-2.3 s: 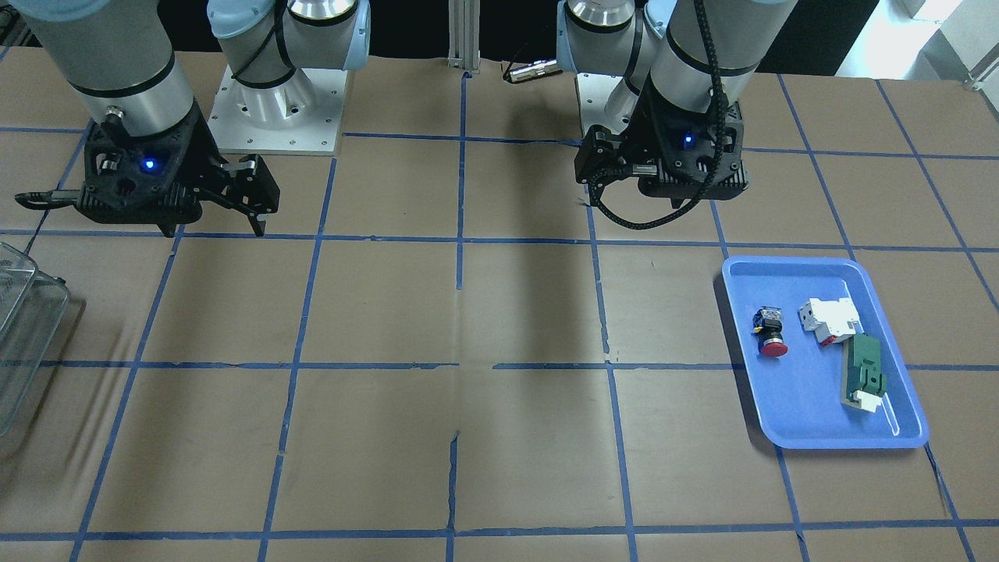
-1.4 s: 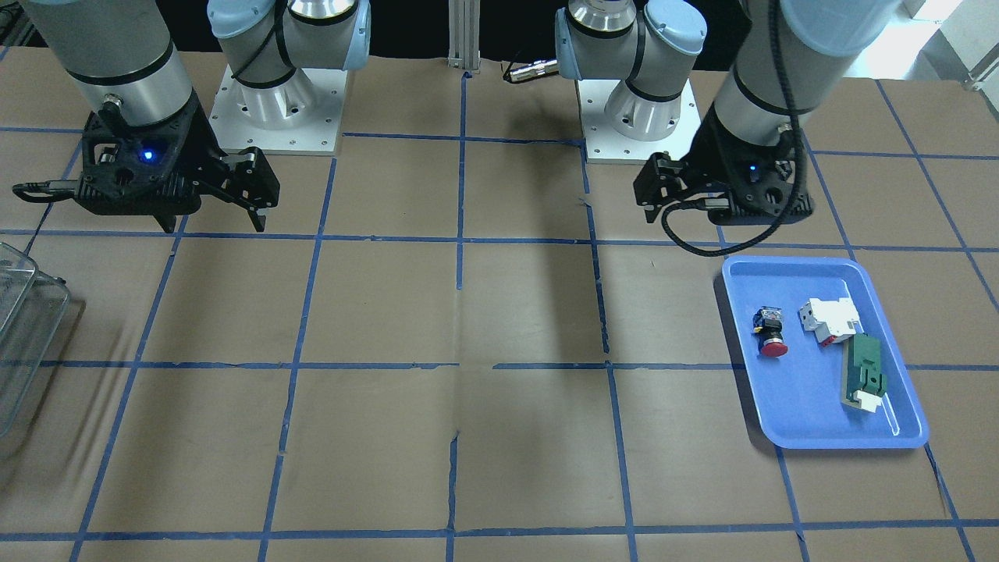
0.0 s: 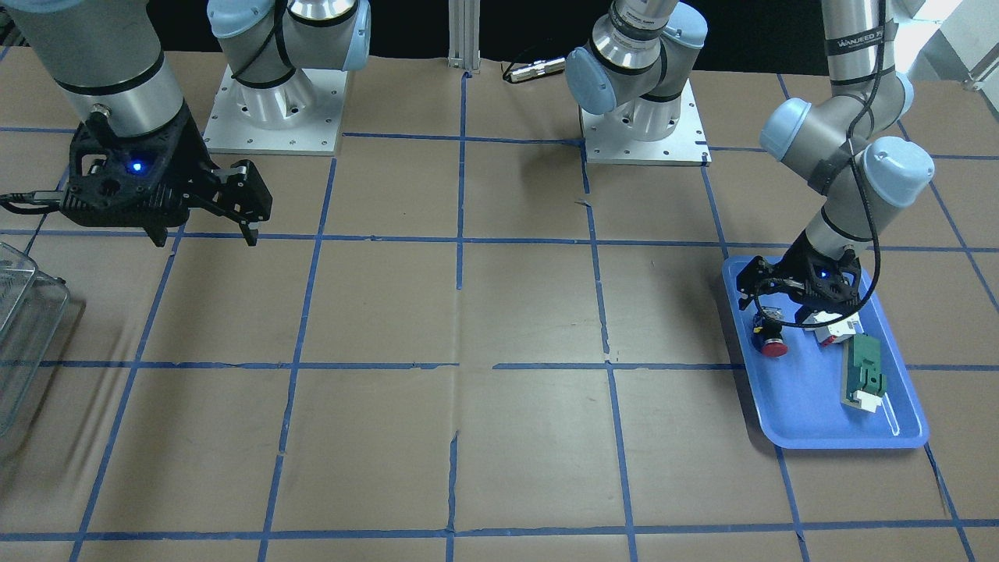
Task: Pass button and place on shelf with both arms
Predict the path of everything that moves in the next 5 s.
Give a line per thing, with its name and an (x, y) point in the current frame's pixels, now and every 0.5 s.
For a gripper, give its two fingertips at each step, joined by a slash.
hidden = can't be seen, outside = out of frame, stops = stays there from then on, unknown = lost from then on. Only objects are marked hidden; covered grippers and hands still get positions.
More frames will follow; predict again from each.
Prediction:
red push button: (770, 331) (770, 331) (770, 331) (770, 331) (773, 332) (787, 334) (801, 336) (777, 329) (687, 307) (601, 286) (555, 268)
robot's left gripper: (791, 321)/(740, 308) (789, 325)/(740, 312) (790, 325)/(744, 314) (784, 326)/(746, 317) (774, 326)/(747, 320) (771, 326)/(750, 321) (797, 331)/(773, 325) (804, 324)/(777, 311) (722, 306)/(699, 284) (617, 304)/(605, 277) (562, 297)/(556, 269)
robot's right gripper: (251, 240)/(168, 240) (252, 242)/(169, 242) (261, 243)/(180, 244) (264, 244)/(183, 245) (265, 246)/(183, 247) (270, 252)/(190, 254) (270, 253)/(189, 255) (271, 255)/(191, 258) (275, 251)/(196, 255) (302, 194)/(226, 219) (312, 176)/(258, 225)

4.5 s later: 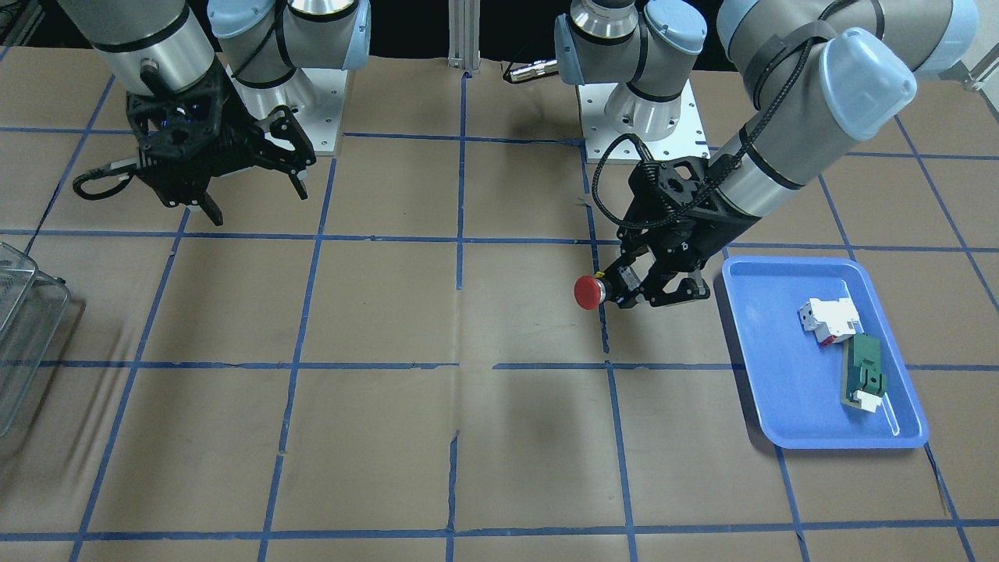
red push button: (604, 287) (558, 270) (512, 252) (492, 240) (482, 230) (473, 220) stops
robot's left gripper: (622, 304)/(609, 277) (566, 299)/(559, 271) (525, 277)/(522, 249) (496, 260)/(498, 236) (484, 251)/(488, 227) (484, 248)/(488, 224) (484, 247)/(488, 224) (484, 247)/(488, 223) (484, 247)/(488, 223) (487, 248)/(490, 223) (495, 261)/(494, 205)
robot's right gripper: (301, 198)/(225, 221) (310, 177)/(254, 225) (374, 149)/(343, 207) (425, 156)/(405, 214) (447, 191)/(433, 248) (448, 192)/(434, 250) (467, 181)/(455, 240) (479, 183)/(470, 237) (481, 196)/(476, 227) stops

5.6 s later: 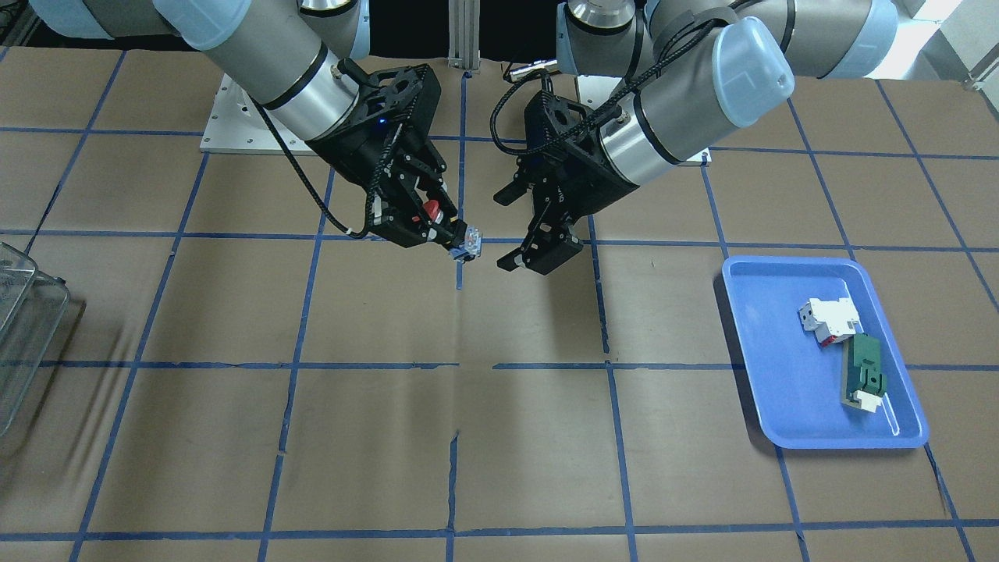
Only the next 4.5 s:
robot's left gripper: (500, 264)/(497, 204) (521, 273)/(506, 210) (572, 285)/(538, 226) (595, 274)/(553, 219) (643, 246)/(584, 204) (668, 221)/(596, 202) (696, 212)/(622, 203) stops
robot's right gripper: (453, 218)/(447, 241) (285, 273)/(268, 294) (76, 273)/(48, 292) outside outside outside outside (1, 202)/outside (233, 210)/(151, 245) (267, 214)/(185, 219)

